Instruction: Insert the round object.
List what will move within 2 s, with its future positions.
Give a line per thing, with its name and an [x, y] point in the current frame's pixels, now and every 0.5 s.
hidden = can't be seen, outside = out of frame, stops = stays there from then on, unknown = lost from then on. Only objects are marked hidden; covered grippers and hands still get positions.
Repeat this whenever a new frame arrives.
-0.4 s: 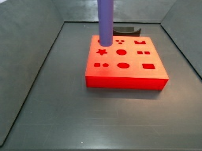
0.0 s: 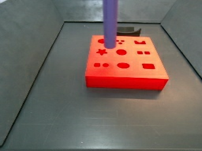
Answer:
purple cylinder peg: [110, 19] [119, 18] [122, 23] [124, 28] [126, 32]

